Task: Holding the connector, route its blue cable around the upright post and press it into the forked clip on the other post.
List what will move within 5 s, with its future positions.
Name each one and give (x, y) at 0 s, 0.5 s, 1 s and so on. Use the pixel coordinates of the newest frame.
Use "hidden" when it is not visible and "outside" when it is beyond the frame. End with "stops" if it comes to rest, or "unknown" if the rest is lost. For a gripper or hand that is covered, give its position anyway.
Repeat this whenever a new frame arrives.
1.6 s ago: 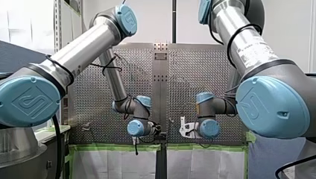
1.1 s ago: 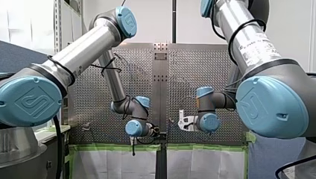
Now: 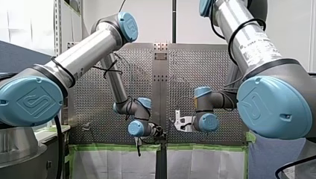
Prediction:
thin blue cable with connector: (157, 101) (157, 101) (157, 101) (157, 101) (158, 102) (158, 104) (157, 106) (157, 108) (156, 110) (156, 112) (156, 113)
robot's left gripper: (161, 131) (162, 130) (160, 131) (160, 129) (162, 129) (163, 128) (165, 132) (166, 128) (166, 126) stops
robot's right gripper: (189, 124) (188, 124) (189, 123) (193, 120) (194, 120) (195, 123) (196, 120) (197, 122) (199, 122) (200, 125) (202, 123)

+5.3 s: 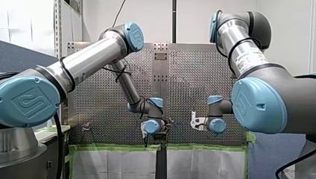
thin blue cable with connector: (156, 114) (156, 116) (155, 117) (154, 118) (154, 119) (153, 119) stops
robot's left gripper: (165, 125) (165, 125) (164, 124) (162, 119) (161, 121) (160, 120) (161, 124) (166, 121) (165, 124) (168, 125) (170, 125)

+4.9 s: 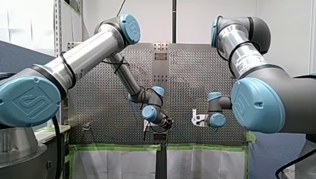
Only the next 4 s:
robot's left gripper: (170, 125) (170, 125) (169, 120) (166, 111) (165, 104) (162, 95) (157, 89) (150, 87) (145, 86)
robot's right gripper: (204, 120) (204, 120) (204, 120) (204, 120) (204, 120) (204, 120) (203, 120) (203, 119) (202, 108)

